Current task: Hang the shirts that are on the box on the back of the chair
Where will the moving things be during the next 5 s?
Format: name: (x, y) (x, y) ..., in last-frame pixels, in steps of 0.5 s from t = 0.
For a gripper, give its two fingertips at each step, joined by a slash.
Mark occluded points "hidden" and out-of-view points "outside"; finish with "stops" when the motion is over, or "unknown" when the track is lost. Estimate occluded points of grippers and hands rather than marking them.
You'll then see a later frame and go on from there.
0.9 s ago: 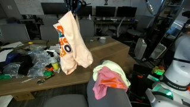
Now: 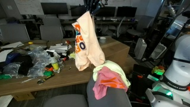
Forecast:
peach shirt with colorful lettering: (88, 45) (94, 46) (99, 48) (101, 50) (106, 50) (107, 51) (107, 51) (106, 55) (104, 62) stops
gripper: (89, 19)/(89, 19) (98, 19)/(99, 20) (101, 24)/(101, 25) (110, 31)/(111, 31) (120, 34)/(121, 34) (121, 34)/(122, 35) (120, 34)/(121, 34) (121, 34)/(122, 34) (118, 30)/(128, 34) (115, 19)/(127, 26) (117, 7)/(123, 15)

